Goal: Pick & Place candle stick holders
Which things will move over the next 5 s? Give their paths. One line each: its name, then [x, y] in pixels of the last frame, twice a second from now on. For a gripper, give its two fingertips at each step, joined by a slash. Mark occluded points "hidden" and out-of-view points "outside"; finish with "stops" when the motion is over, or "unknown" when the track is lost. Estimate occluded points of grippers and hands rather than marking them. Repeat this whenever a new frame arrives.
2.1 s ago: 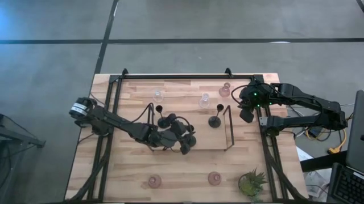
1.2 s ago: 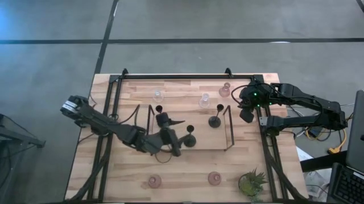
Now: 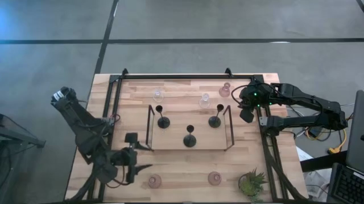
robot's left gripper: [153, 150]/[153, 163] [146, 155]/[146, 168] [145, 155]/[145, 167] [144, 154]/[145, 166] [145, 152]/[146, 164] stops
robot's right gripper: [238, 107]/[238, 105] [238, 107]/[238, 105] [238, 107]/[238, 105] [244, 105]/[244, 103] [265, 115]/[265, 113] [255, 115]/[255, 112] [256, 115]/[255, 112] [256, 115]/[256, 112] [255, 111]/[255, 109] stops

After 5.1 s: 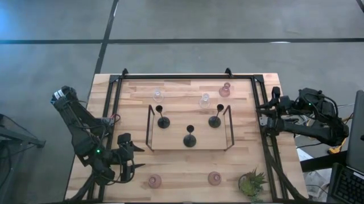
robot's left gripper: [145, 151]/[145, 164] [145, 151]/[145, 164] [145, 151]/[145, 164] [146, 147]/[147, 159] [146, 143]/[148, 155] [149, 143]/[151, 155] [149, 143]/[151, 155] [148, 142]/[150, 155] [148, 142]/[150, 155] [148, 142]/[150, 154] [147, 148]/[149, 160]

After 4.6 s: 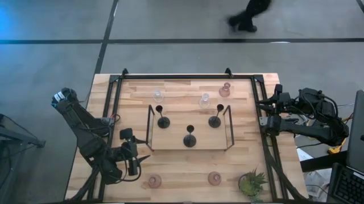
pink glass candle holder: [155, 181] [155, 181] [155, 181] [155, 181] [155, 181] [155, 181] [155, 181] [155, 181] [155, 179] [158, 173] [161, 166]
robot's left gripper: [148, 142]/[150, 154] [146, 147]/[148, 159] [143, 157]/[147, 167] [141, 164]/[144, 174] [140, 166]/[144, 176] [139, 178]/[142, 188] [146, 177]/[147, 189] [151, 176]/[152, 187] [155, 175]/[156, 183] [159, 172]/[160, 176] [164, 166]/[165, 170]

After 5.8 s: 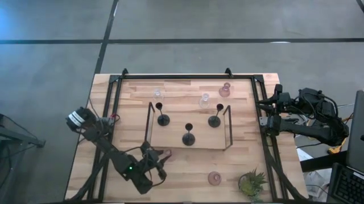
pink glass candle holder: [166, 155] [172, 160] [168, 166] [165, 168] [163, 171] stops
robot's left gripper: [170, 150]/[172, 154] [174, 156]/[176, 160] [165, 167]/[166, 171] [163, 168]/[164, 172] [163, 168]/[165, 176] [149, 160]/[153, 170] [143, 148]/[148, 156] [144, 141]/[149, 148] [147, 141]/[152, 149] [149, 144]/[153, 151] [150, 147]/[154, 153]

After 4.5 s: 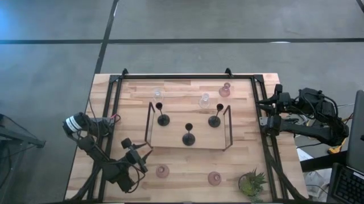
robot's left gripper: [149, 144]/[153, 151] [150, 147]/[154, 153] [141, 149]/[145, 156] [147, 169]/[147, 177] [158, 171]/[157, 179] [161, 171]/[161, 178] [165, 171]/[165, 177] [166, 172]/[166, 173] [165, 160]/[165, 160] [164, 146]/[164, 146] [162, 139]/[162, 139]

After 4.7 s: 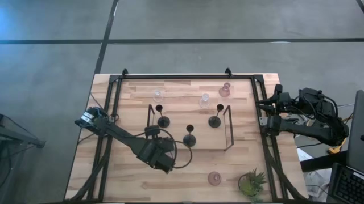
robot's left gripper: [162, 142]/[162, 142] [162, 138]/[162, 138] [161, 137]/[161, 137] [160, 137]/[161, 137] [161, 139]/[162, 142] [161, 137]/[161, 140] [161, 134]/[163, 140] [161, 134]/[164, 142] [153, 132]/[156, 141] [147, 88]/[152, 93] [149, 73]/[154, 78]

